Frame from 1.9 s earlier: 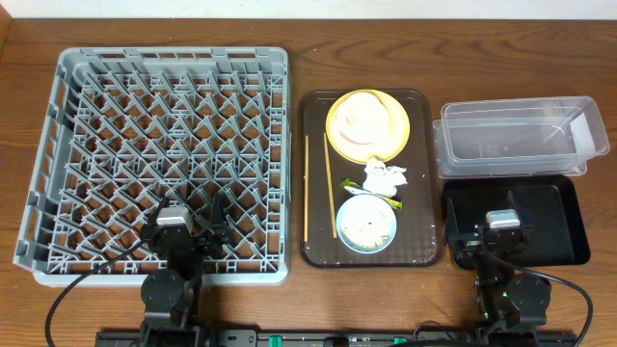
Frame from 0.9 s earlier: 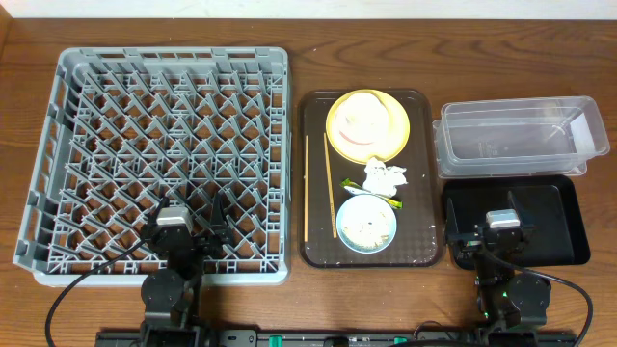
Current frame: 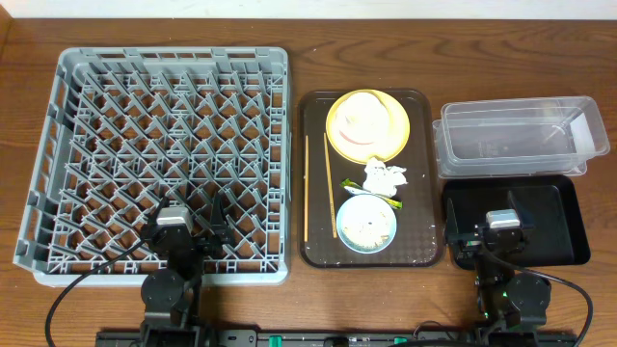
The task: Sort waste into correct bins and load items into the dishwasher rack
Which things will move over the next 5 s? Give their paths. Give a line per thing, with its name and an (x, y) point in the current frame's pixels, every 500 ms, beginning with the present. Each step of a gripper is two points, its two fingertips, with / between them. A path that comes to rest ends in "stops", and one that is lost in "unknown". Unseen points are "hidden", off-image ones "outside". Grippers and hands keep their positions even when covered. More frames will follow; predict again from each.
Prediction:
robot's left gripper: (163, 199)/(214, 198) (163, 199)/(214, 198) (163, 199)/(214, 198) (163, 199)/(214, 198) (148, 200)/(202, 197) (145, 191)/(209, 189) (219, 134)/(226, 133) (284, 154)/(299, 155) (327, 168)/(344, 170) (330, 176)/(346, 178) (332, 176)/(346, 179)

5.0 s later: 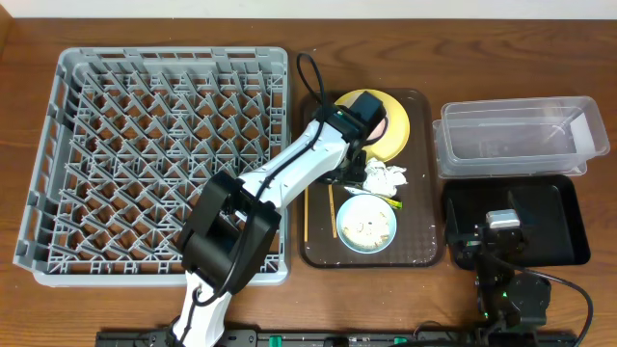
wooden chopstick: (330, 185) (330, 185) (330, 185) (323, 174) (316, 164) (288, 150) (274, 153) (272, 158) (272, 164) (272, 169) (272, 171)
robot's left gripper: (332, 176)/(346, 179) (330, 172)/(342, 174) (327, 174)/(338, 175) (329, 178)/(336, 178) (319, 154)/(320, 154) (288, 124)/(289, 124) (270, 135)/(271, 135) (271, 146)/(273, 146) (270, 147)/(276, 147) (267, 142)/(277, 143) (281, 164)/(294, 163)

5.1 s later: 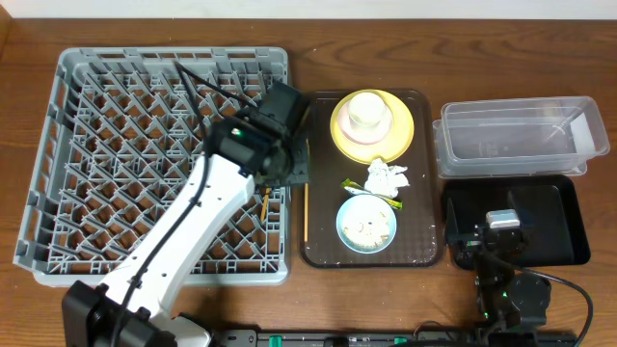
robot's left gripper: (287, 172)/(300, 172) (300, 179)/(313, 180) (298, 190)/(311, 191) (309, 190)/(321, 192) (311, 186)/(325, 189) (316, 187)/(319, 188) (312, 185)/(313, 185) (309, 185)/(310, 185) (308, 188)/(309, 188) stops

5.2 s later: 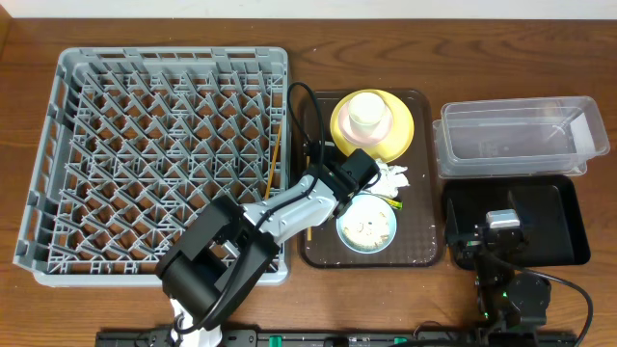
wooden chopstick: (308, 188) (322, 188) (322, 188) (322, 188) (322, 188) (322, 188) (322, 188) (323, 187) (321, 186) (304, 181) (285, 173)
robot's left gripper: (304, 186)/(305, 186) (310, 189)/(313, 189) (314, 167)/(335, 168) (318, 165)/(339, 166) (317, 169)/(338, 169) (311, 167)/(331, 166) (319, 168)/(331, 168) (322, 169)/(330, 169) (324, 171)/(326, 171) (325, 155)/(326, 155) (279, 144)/(280, 144)

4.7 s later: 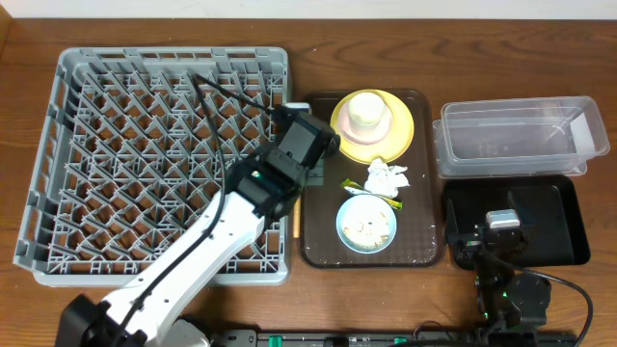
wooden chopstick: (298, 179) (276, 170) stops
robot's left gripper: (301, 151)/(302, 151) (268, 142)/(269, 142) (270, 144)/(271, 144) (263, 145)/(280, 145) (267, 148)/(283, 148) (313, 155)/(331, 156) (344, 197)/(366, 204) (373, 227)/(394, 235) (387, 210)/(410, 220) (350, 96)/(367, 97) (369, 112)/(382, 113)

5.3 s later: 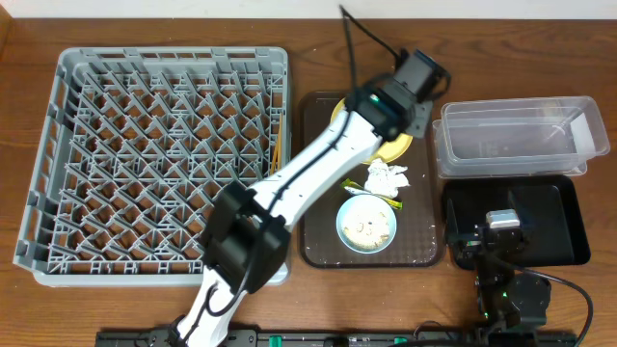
robot's left gripper: (405, 107)/(417, 110) (384, 112)/(395, 116) (388, 104)/(399, 108) (381, 102)/(393, 106) (375, 109)/(383, 112) (378, 111)/(380, 111) (382, 87)/(383, 87) (379, 80)/(380, 80) (374, 109)/(375, 109) (381, 113)/(389, 115) (384, 114)/(392, 116)

